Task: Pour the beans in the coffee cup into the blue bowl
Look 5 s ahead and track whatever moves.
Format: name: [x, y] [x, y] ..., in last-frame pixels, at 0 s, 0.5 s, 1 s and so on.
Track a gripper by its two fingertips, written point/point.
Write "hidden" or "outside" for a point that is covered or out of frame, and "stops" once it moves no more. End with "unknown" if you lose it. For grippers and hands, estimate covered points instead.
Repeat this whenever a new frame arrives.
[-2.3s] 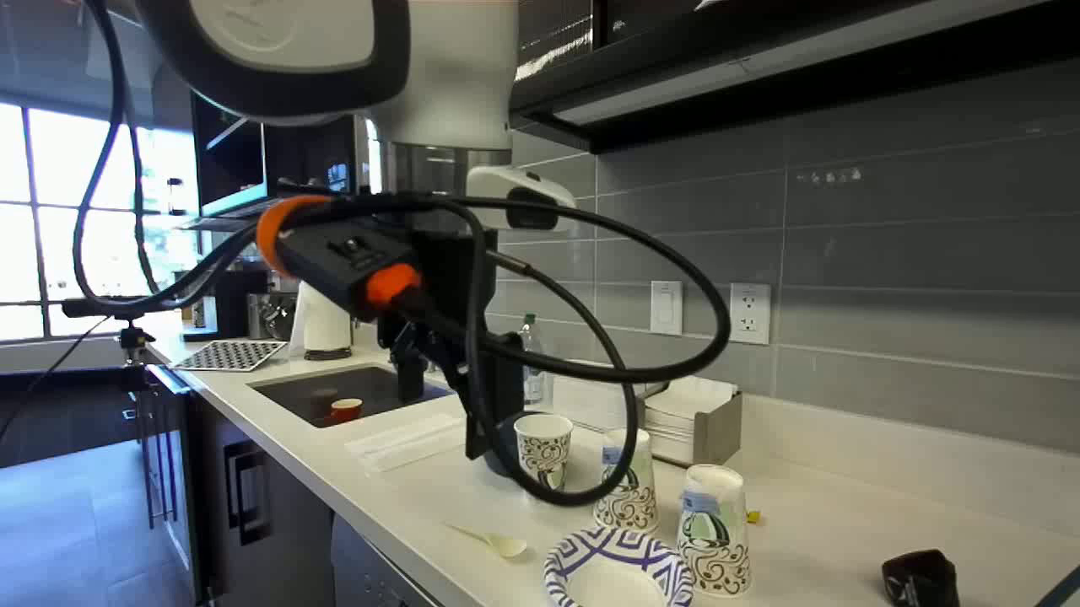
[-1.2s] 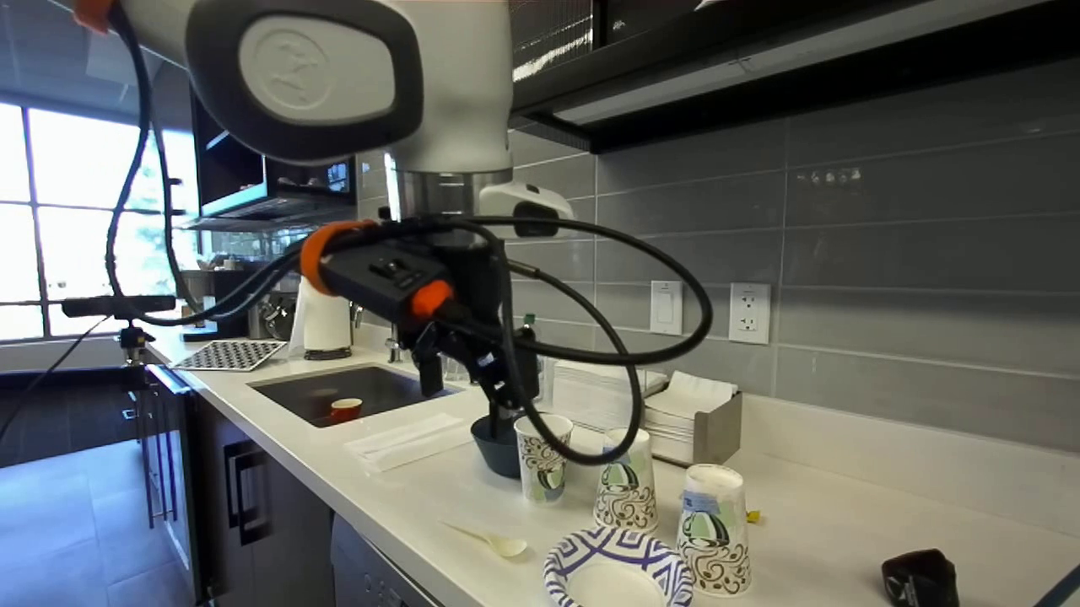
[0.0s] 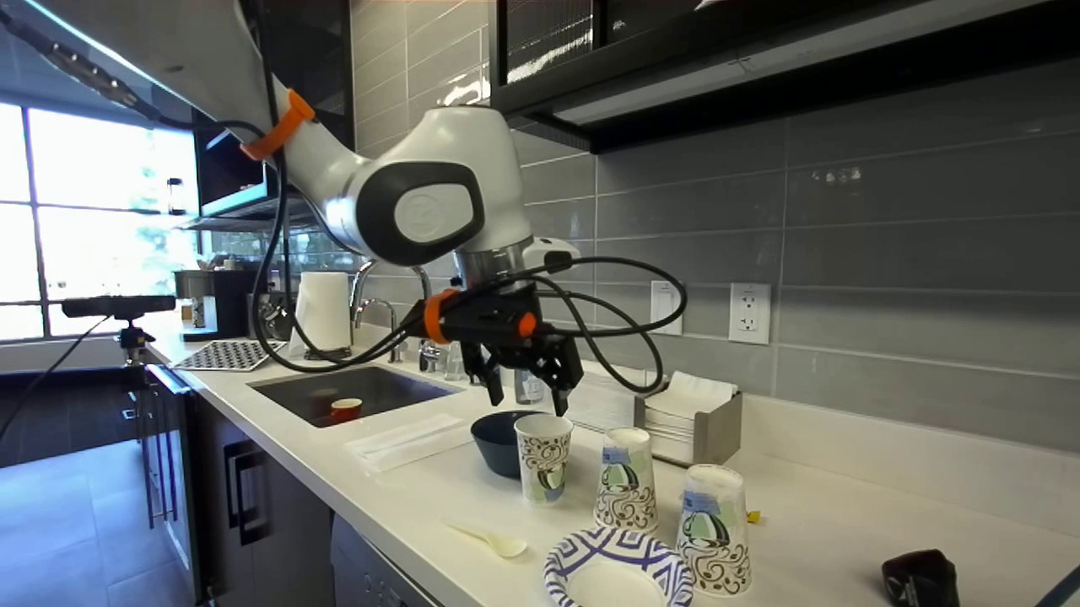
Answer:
patterned paper coffee cup: [543, 457] [543, 457] [543, 457] [543, 457] [543, 457] [542, 458] [544, 461] [541, 452] [525, 427] [509, 401] [508, 390]
gripper: [560, 411]/[501, 403] [558, 411]/[501, 400] [557, 420]/[507, 404] [570, 435]/[524, 415] [580, 443]/[536, 422] [576, 451]/[552, 439] [570, 446]/[568, 445] [574, 432]/[572, 432] [562, 376]/[560, 376] [520, 364]/[518, 364] [524, 364]/[522, 364]

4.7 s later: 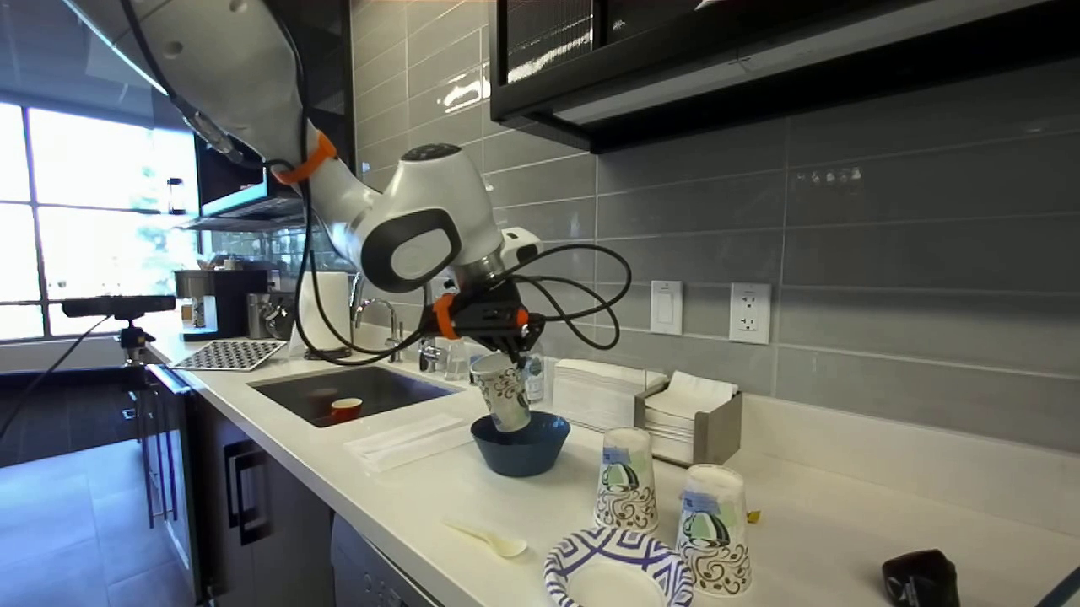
patterned paper coffee cup: [501, 390] [513, 390] [515, 369] [527, 369] [544, 365] [523, 361] [518, 366] [520, 366] [521, 366] [525, 369] [524, 374]
gripper: [521, 364]/[519, 364] [527, 359]/[526, 360] [521, 338]/[520, 339] [530, 338]/[529, 339] [549, 328]/[547, 329] [517, 326]/[515, 327] [520, 339]/[519, 340] [507, 345]/[506, 347] [504, 329]/[503, 331] [510, 337]/[509, 339] [508, 345]/[507, 346]

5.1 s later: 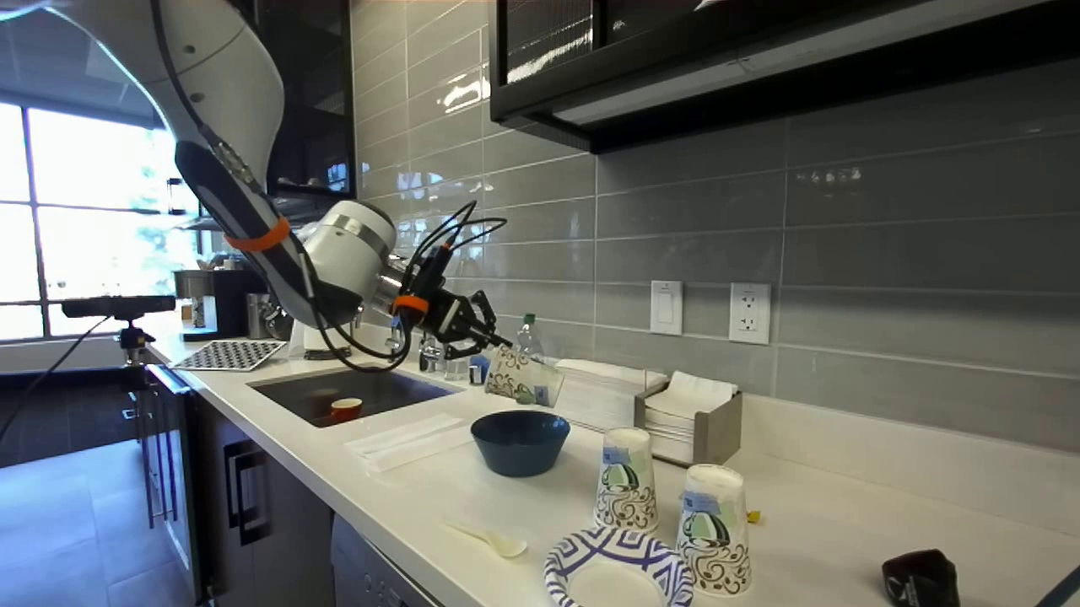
patterned paper coffee cup: [523, 376] [530, 372] [536, 365] [539, 358] [541, 351] [542, 346] [543, 342] [543, 338] [545, 330] [546, 322] [547, 313]
gripper: [508, 346]/[507, 347] [511, 343]/[510, 345] [514, 339]/[513, 340] [515, 333]/[515, 335] [515, 326]/[515, 328] [515, 322]/[515, 324] [515, 322]/[516, 323] [514, 319]/[515, 320] [515, 315]/[515, 317] [515, 307]/[515, 309] [514, 295]/[514, 296]

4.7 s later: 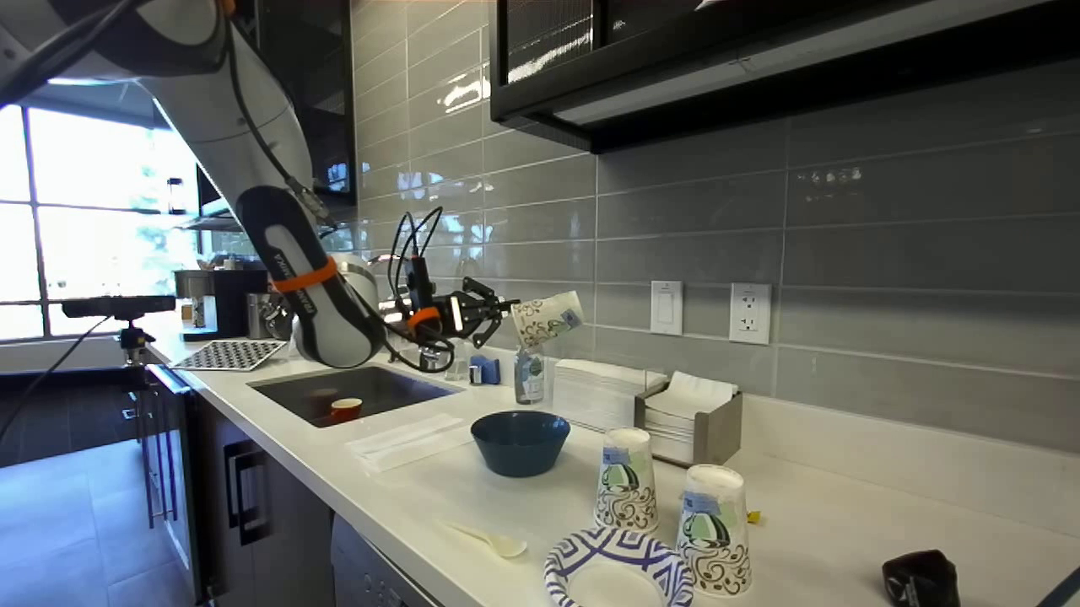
patterned paper coffee cup: [547, 319] [547, 310] [545, 301] [544, 293] [533, 297] [529, 311] [518, 329] [509, 357] [501, 387] [500, 408] [499, 428]
gripper: [515, 304]/[516, 305] [513, 294]/[514, 296] [519, 281]/[519, 283] [522, 262]/[521, 264] [520, 263]/[519, 265] [520, 269]/[520, 270] [519, 285]/[518, 286] [505, 313]/[504, 314] [507, 349]/[506, 349] [505, 380]/[505, 379] [505, 386]/[505, 386]

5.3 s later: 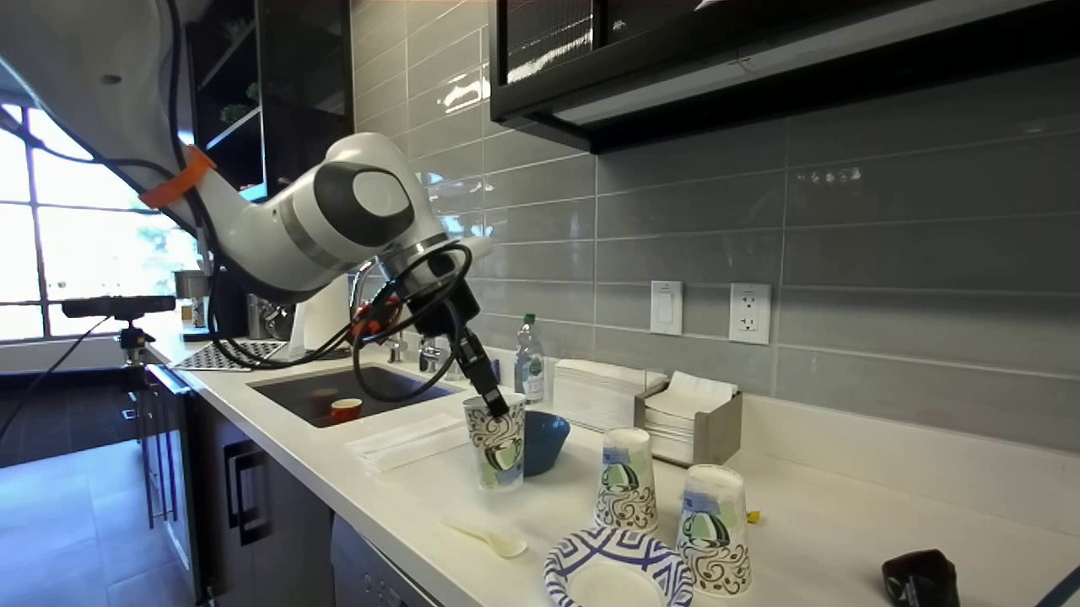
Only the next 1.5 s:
patterned paper coffee cup: [498, 442] [489, 451] [483, 465] [484, 475]
gripper: [502, 411]/[502, 410] [492, 426]/[492, 425] [487, 443]/[487, 442] [488, 450]/[485, 439]

